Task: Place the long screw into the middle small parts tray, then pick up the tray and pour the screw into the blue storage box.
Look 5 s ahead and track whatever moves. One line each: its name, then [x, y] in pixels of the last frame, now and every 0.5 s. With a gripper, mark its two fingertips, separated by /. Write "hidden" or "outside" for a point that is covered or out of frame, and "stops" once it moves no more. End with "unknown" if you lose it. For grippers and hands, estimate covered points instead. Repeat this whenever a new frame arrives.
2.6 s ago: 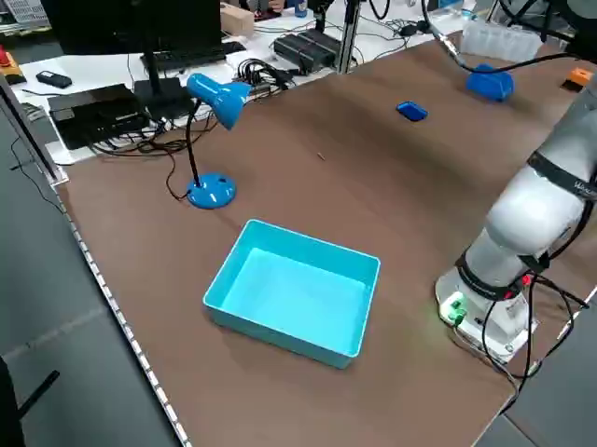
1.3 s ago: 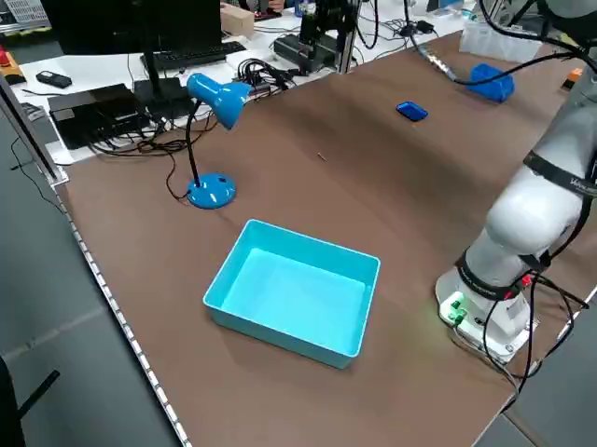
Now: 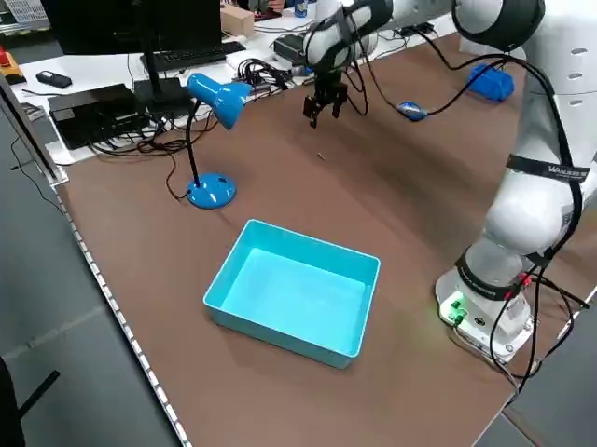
long screw: [321, 156] [321, 156] [321, 156] [321, 156] [321, 156] [321, 156] [321, 156] [321, 156] [321, 157] [322, 157] [341, 140]
left gripper: [313, 127]/[336, 117] [314, 138]/[335, 128] [315, 148]/[334, 138] [316, 155]/[333, 145] [316, 157]/[333, 149] [317, 160]/[331, 152] [318, 161]/[330, 154] [319, 161]/[328, 156] [320, 160]/[326, 157] [321, 159]/[325, 157] [340, 142]/[343, 140]

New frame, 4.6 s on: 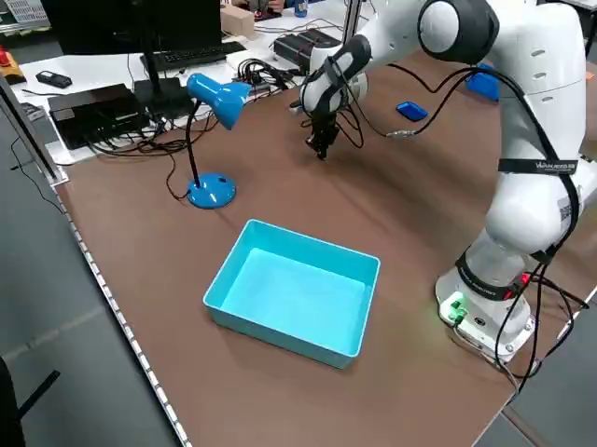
long screw: [322, 157] [345, 136] [369, 115] [393, 94] [407, 100] [412, 105] [412, 110] stops
left gripper: [321, 159]/[325, 157] [344, 138]/[348, 136] [368, 116]/[371, 115] [391, 95]/[395, 93] [405, 101]/[409, 99] [409, 104]/[415, 102] [407, 106]/[416, 102] [398, 94]/[410, 89] [383, 73]/[399, 67] [369, 53]/[388, 44] [350, 37]/[373, 28]

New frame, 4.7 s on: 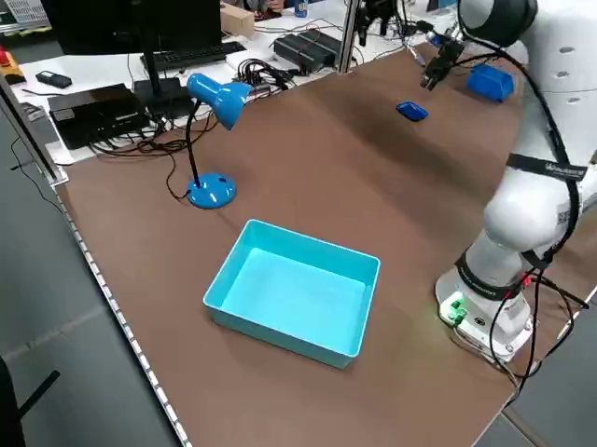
left gripper: [363, 45]/[383, 35] [342, 32]/[366, 23] [329, 23]/[357, 15] [328, 23]/[359, 16] [328, 25]/[359, 17] [328, 27]/[360, 19] [329, 23]/[361, 14] [331, 18]/[361, 10] [331, 15]/[362, 7] stops
right gripper: [423, 86]/[430, 89] [420, 96]/[427, 99] [418, 103]/[424, 106] [418, 106]/[424, 109] [418, 106]/[424, 110] [418, 107]/[424, 111] [418, 107]/[423, 111] [418, 107]/[423, 111] [418, 107]/[422, 110] [417, 106]/[420, 108] [416, 102]/[419, 104]

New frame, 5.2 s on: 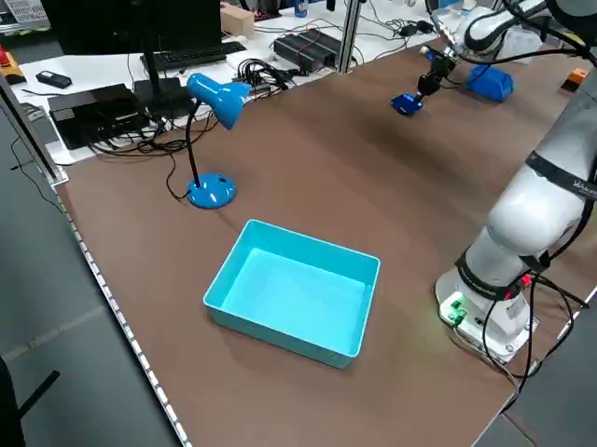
long screw: [407, 105] [429, 85] [451, 65] [471, 50] [484, 53] [496, 55] [500, 56] [502, 57] [503, 57] hidden hidden
small blue parts tray: [407, 104] [429, 84] [451, 64] [471, 49] [484, 52] [496, 54] stops
right gripper: [415, 101]/[418, 102] [436, 80]/[439, 82] [458, 59]/[461, 61] [477, 43]/[480, 45] [489, 46]/[492, 47] [500, 48]/[503, 49] [503, 47]/[506, 48] [504, 46]/[507, 47] [504, 44]/[507, 45] [503, 42]/[506, 43] [501, 40]/[504, 41]

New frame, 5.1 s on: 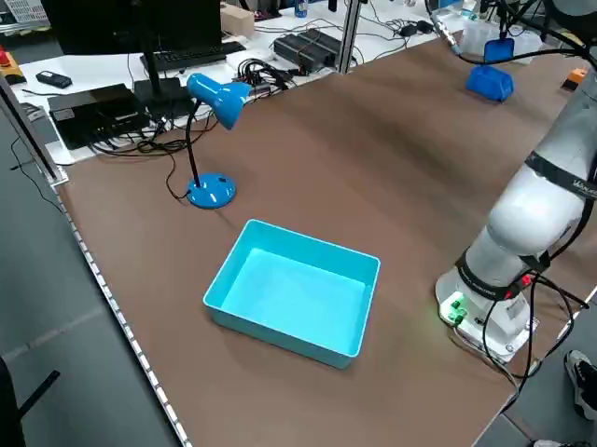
small blue parts tray: [499, 50] [499, 52] [500, 53] [500, 55] [497, 52] [495, 49] [493, 46] [467, 55] [441, 64] [431, 82] [421, 100]
right gripper: [501, 39]/[504, 40] [501, 41]/[503, 42] [500, 43]/[503, 44] [500, 45]/[503, 46] [499, 41]/[502, 42] [498, 37]/[500, 38] [496, 34]/[499, 34] [472, 46]/[475, 47] [449, 58]/[451, 60] [438, 76]/[441, 78] [428, 94]/[431, 96]

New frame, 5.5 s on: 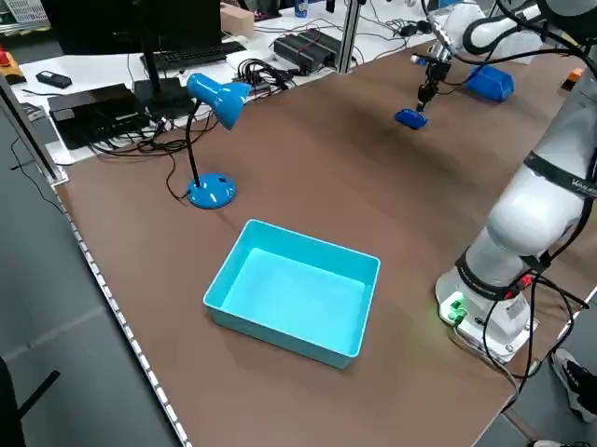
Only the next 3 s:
right gripper: [418, 112]/[421, 114] [418, 94]/[426, 94] [455, 38]/[465, 35] outside outside outside outside

